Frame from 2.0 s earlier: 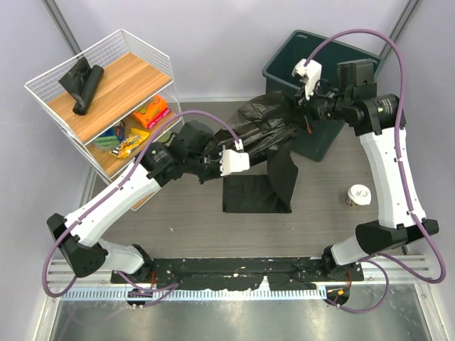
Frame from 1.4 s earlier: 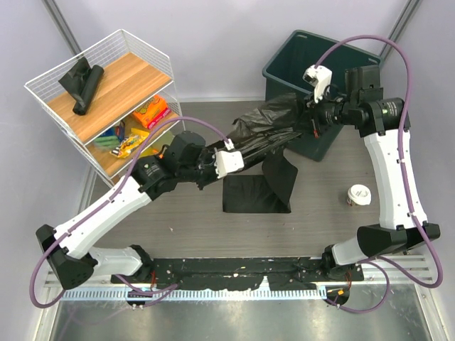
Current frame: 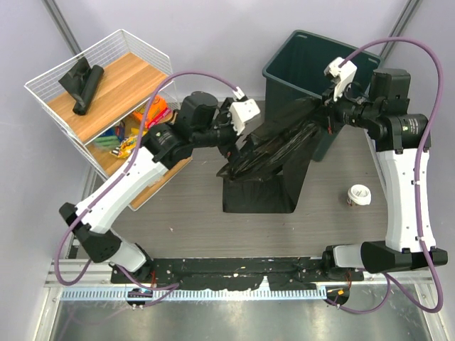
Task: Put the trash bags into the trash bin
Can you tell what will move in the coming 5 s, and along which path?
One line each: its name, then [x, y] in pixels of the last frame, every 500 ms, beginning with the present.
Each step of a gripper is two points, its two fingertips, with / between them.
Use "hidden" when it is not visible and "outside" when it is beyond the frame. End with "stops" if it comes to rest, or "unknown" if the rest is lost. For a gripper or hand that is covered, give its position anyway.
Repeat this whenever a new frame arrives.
unfolded black trash bag: [271, 158] [273, 163] [274, 165] [269, 170] [268, 172] [270, 170] [273, 162] [274, 159] [273, 158] [269, 154] [260, 150]
robot's left gripper: [241, 128]/[255, 154] [263, 112]/[274, 138] [268, 143]/[268, 143] [270, 139]/[270, 139] [272, 141]/[272, 142] [262, 142]/[266, 154] [242, 136]/[254, 163] [231, 121]/[245, 146] [245, 134]/[253, 149] [238, 136]/[238, 136] [212, 128]/[212, 128]
robot's right gripper: [309, 116]/[309, 116] [306, 125]/[307, 125] [304, 128]/[307, 125] [287, 142]/[299, 123] [273, 143]/[278, 134] [278, 136]/[278, 136] [285, 123]/[285, 123] [288, 121]/[288, 121] [288, 122]/[288, 122] [299, 120]/[299, 120] [318, 113]/[318, 113]

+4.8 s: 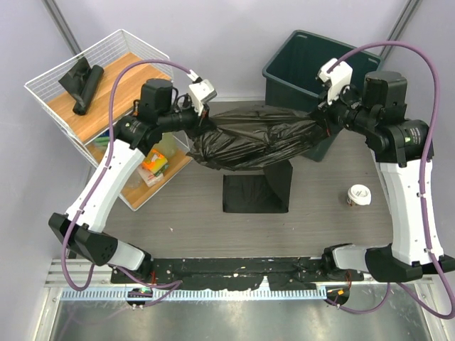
unfolded black trash bag: [260, 149] [258, 151] [261, 156] [263, 161] [265, 165] [266, 162] [271, 151] [279, 144] [278, 143] [280, 144] [283, 146]
robot's left gripper: [216, 126]/[216, 126] [211, 130]/[211, 131] [234, 125]/[234, 125] [246, 136]/[246, 136] [246, 144]/[246, 145] [243, 143]/[244, 147] [226, 120]/[241, 148] [211, 126]/[229, 143] [208, 127]/[227, 141] [218, 129]/[234, 139] [221, 126]/[237, 137]
robot's right gripper: [314, 114]/[314, 114] [319, 113]/[319, 113] [290, 128]/[304, 112] [271, 137]/[283, 116] [256, 145]/[263, 124] [256, 139]/[256, 139] [270, 122]/[270, 122] [275, 113]/[275, 113] [278, 112]/[278, 112] [285, 113]/[285, 113] [285, 113]/[285, 113]

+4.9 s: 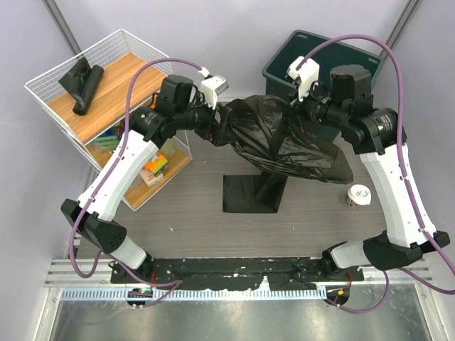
unfolded black trash bag: [283, 146] [284, 147] [281, 146] [282, 147] [281, 152] [292, 161] [307, 162] [313, 163] [317, 164] [319, 163] [313, 163]
robot's left gripper: [220, 127]/[236, 138] [235, 128]/[237, 129] [208, 122]/[208, 122] [186, 126]/[186, 126] [182, 140]/[182, 140] [213, 126]/[229, 148] [281, 145]/[295, 171] [296, 154]/[309, 181] [303, 166]/[318, 192] [308, 165]/[318, 182] [306, 163]/[306, 163]
robot's right gripper: [285, 113]/[285, 113] [286, 117]/[286, 117] [323, 110]/[323, 110] [355, 110]/[355, 110] [358, 112]/[358, 112] [344, 106]/[344, 106] [341, 103]/[341, 103] stops

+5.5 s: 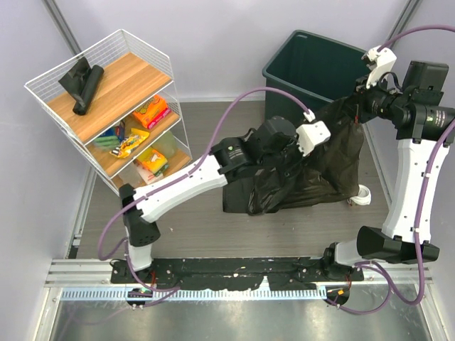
unfolded black trash bag: [308, 163] [308, 162] [309, 162] [291, 156] [271, 135] [231, 108] [197, 93] [184, 85] [178, 81] [171, 77] [164, 81]
dark green trash bin: [318, 92] [318, 92] [318, 92] [318, 92] [318, 92] [318, 92] [318, 92] [318, 92] [308, 102] [294, 115] [286, 123]
robot's left gripper: [300, 156]/[301, 158] [281, 158]/[293, 179] [289, 166]/[289, 166] [262, 122]/[263, 122] [243, 77]/[243, 78] [204, 38]/[204, 38] [171, 21]/[171, 21] [151, 9]/[151, 9] outside outside outside
robot's right gripper: [339, 106]/[339, 106] [338, 104]/[338, 104] [338, 105]/[338, 105] [336, 114]/[336, 114] [334, 97]/[335, 96] [312, 88]/[332, 77] [312, 88]/[332, 77] [302, 101]/[319, 88] [303, 106]/[306, 104] [289, 124]/[291, 121] [269, 152]/[271, 149]

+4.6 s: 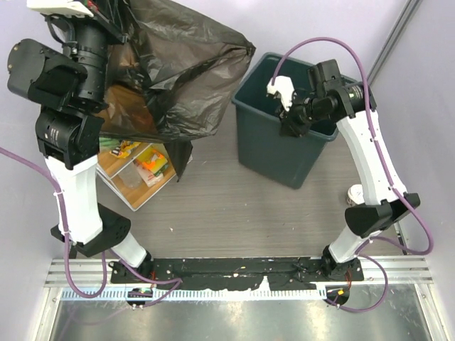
unfolded black trash bag: [169, 75] [162, 84] [155, 92] [150, 101] [160, 121] [170, 127] [174, 128] [175, 130] [193, 116] [211, 102] [226, 92]
dark green trash bin: [290, 119] [284, 124] [278, 129] [273, 134] stops
robot's left gripper: outside outside outside [112, 1]/[113, 1] outside [139, 14]/[139, 14] [148, 10]/[148, 11] [150, 8]/[150, 8] [148, 6]/[148, 6] [140, 3]/[140, 3] outside
robot's right gripper: [280, 134]/[282, 131] [268, 156]/[269, 152] [254, 143]/[263, 125] [251, 115]/[261, 94] [266, 126]/[277, 101] [239, 121]/[246, 96] [230, 135]/[232, 111] [227, 154]/[225, 128] [200, 156]/[200, 156] [238, 76]/[238, 76] [287, 44]/[287, 44]

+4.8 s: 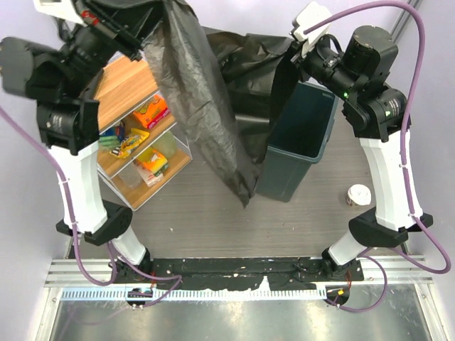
unfolded black trash bag: [224, 92] [230, 90] [234, 89] [230, 88] [236, 90] [240, 90] [261, 92] [275, 92] [280, 91] [286, 91] [291, 91]
robot's left gripper: outside outside outside [228, 10]/[228, 10] [237, 16]/[237, 16] [235, 16]/[236, 16] [240, 20]/[246, 24] [216, 21]/[245, 47] [204, 37]/[229, 75] [253, 102]/[256, 138] [258, 106]/[258, 135]
robot's right gripper: [282, 47]/[282, 47] [293, 53]/[294, 52] [276, 94]/[293, 78] [286, 107]/[303, 82] [251, 109]/[264, 90] [256, 102]/[257, 101] [285, 72]/[285, 72] [305, 45]/[305, 45] [303, 41]/[303, 41] stops

